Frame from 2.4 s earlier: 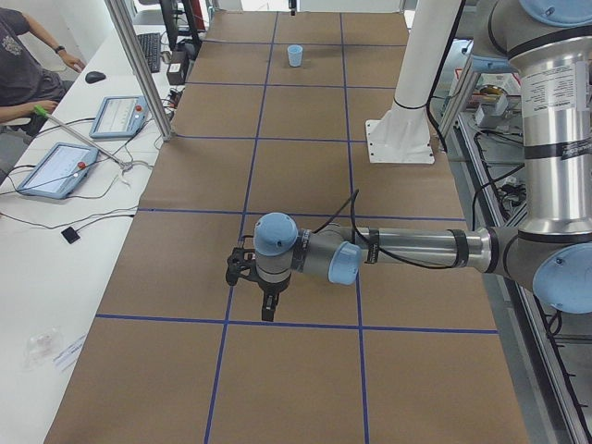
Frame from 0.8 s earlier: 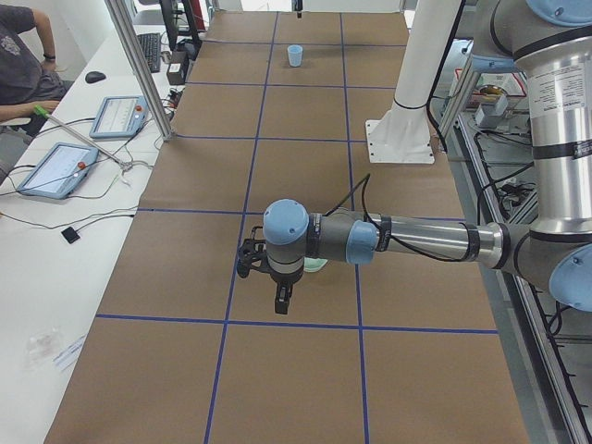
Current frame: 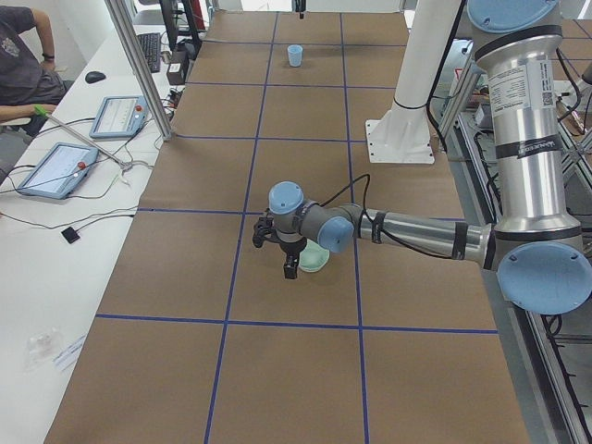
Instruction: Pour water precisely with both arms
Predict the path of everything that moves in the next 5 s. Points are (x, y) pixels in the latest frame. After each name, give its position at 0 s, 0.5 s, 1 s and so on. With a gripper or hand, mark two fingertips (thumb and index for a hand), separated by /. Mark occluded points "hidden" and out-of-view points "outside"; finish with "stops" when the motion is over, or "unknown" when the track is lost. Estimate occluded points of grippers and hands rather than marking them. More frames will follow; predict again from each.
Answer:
pale green bowl: (314, 258) hidden hidden hidden hidden hidden (286, 133) stops
human hand on the right: (46, 75)/(52, 78) (46, 75)/(51, 78) (45, 75)/(51, 78) (43, 72)/(46, 75) (41, 69)/(40, 72) (41, 70)/(42, 74) (41, 72)/(45, 77) stops
robot's left gripper: (294, 276)/(300, 251) (295, 278)/(302, 254) (303, 282)/(307, 267) (307, 255)/(307, 255) (284, 194)/(284, 194) (284, 150)/(284, 149) (286, 141)/(286, 141) (289, 143)/(289, 142) (291, 142)/(291, 142) (290, 142)/(290, 132) (288, 141)/(286, 124)

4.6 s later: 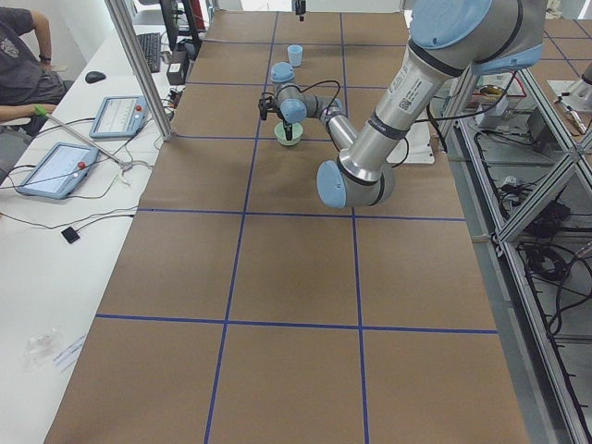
human hand on the right: (43, 74)/(48, 78) (43, 74)/(48, 78) (43, 74)/(48, 78) (43, 74)/(48, 78) (43, 74)/(49, 77) (47, 71)/(54, 75) (62, 75)/(69, 75) (73, 78)/(81, 75) stops
robot's right gripper: (303, 20)/(299, 14) (299, 20)/(293, 14) (300, 26)/(292, 21) (304, 37)/(296, 32) (309, 39)/(300, 33) (311, 44)/(302, 39) (307, 49)/(298, 43) (303, 52)/(295, 46) (302, 55)/(293, 49) stops

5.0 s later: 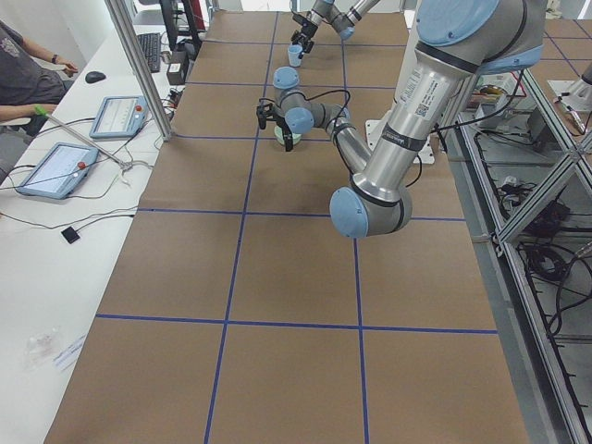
light blue cup: (295, 55) (293, 56) (291, 57) (284, 63) (272, 73) (273, 84) (277, 96) (281, 107) stops
robot's left gripper: (288, 151)/(285, 133) (288, 150)/(285, 132) (289, 147)/(286, 129) (285, 147)/(282, 128) (276, 160)/(275, 141) (265, 175)/(268, 157) (262, 181)/(266, 162) (262, 183)/(266, 164) (262, 185)/(266, 165) (263, 190)/(267, 171) (262, 195)/(266, 175)
robot's right gripper: (300, 57)/(292, 50) (300, 57)/(292, 51) (298, 58)/(291, 53) (283, 62)/(277, 56) (276, 79)/(270, 70) (285, 99)/(278, 87) (290, 107)/(283, 94) (288, 114)/(280, 101) (289, 112)/(279, 101) stops

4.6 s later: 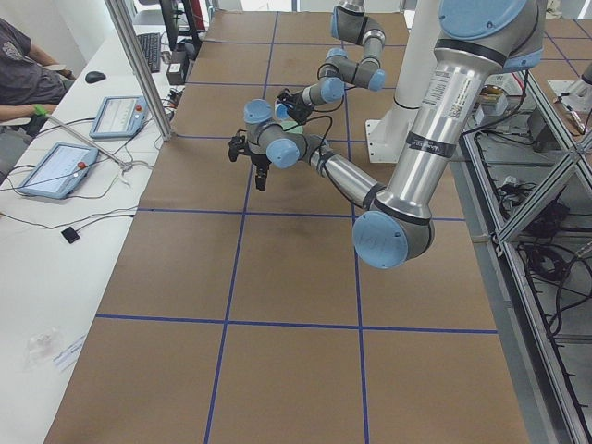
light blue cup: (282, 110) (281, 107) (281, 105) (280, 100) (279, 94) (279, 87) (278, 75) (278, 56) (281, 51) (286, 49) (290, 49)
robot's right gripper: (289, 110)/(279, 100) (287, 109)/(277, 101) (286, 107)/(276, 99) (287, 104)/(276, 96) (286, 103)/(276, 95) (286, 91)/(277, 79) (280, 83)/(272, 71) (282, 66)/(275, 56) (290, 52)/(285, 44) stops

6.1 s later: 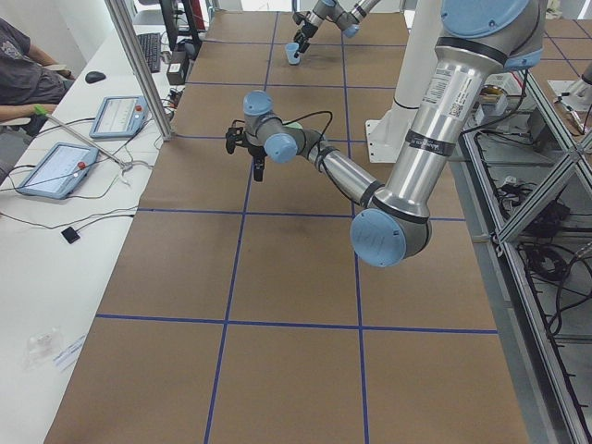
pale green bowl: (289, 134) (289, 134) (289, 134) (289, 134) (288, 134) (286, 135) (284, 135) (283, 148) (284, 186) (285, 224) (286, 253)
robot's left gripper: (259, 181)/(262, 160) (260, 180)/(262, 160) (262, 178)/(263, 158) (273, 165)/(272, 146) (289, 149)/(287, 132) (293, 149)/(292, 135) (291, 140)/(291, 140) (285, 158)/(285, 158) (284, 216)/(284, 215) (282, 248)/(282, 247) (282, 264)/(282, 264)
robot's right gripper: (296, 56)/(293, 49) (297, 55)/(293, 47) (300, 49)/(295, 42) (298, 37)/(294, 31) (291, 26)/(286, 18) (289, 21)/(285, 13) stops

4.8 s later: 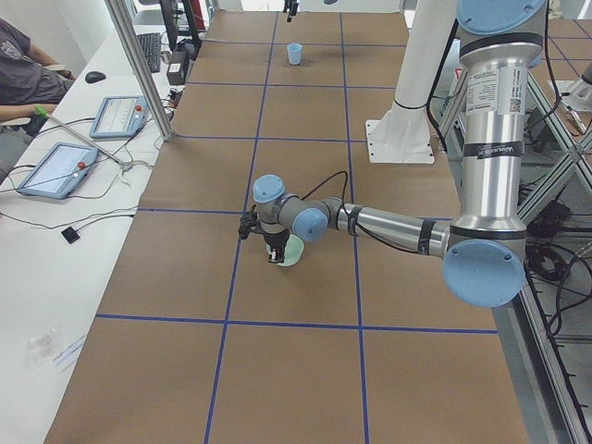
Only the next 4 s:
robot's left gripper: (281, 261)/(281, 261) (281, 269)/(283, 262) (263, 274)/(271, 249) (251, 280)/(259, 251) (258, 293)/(262, 262) (266, 302)/(269, 271) (265, 303)/(270, 271) (263, 310)/(270, 279) (271, 306)/(276, 274)

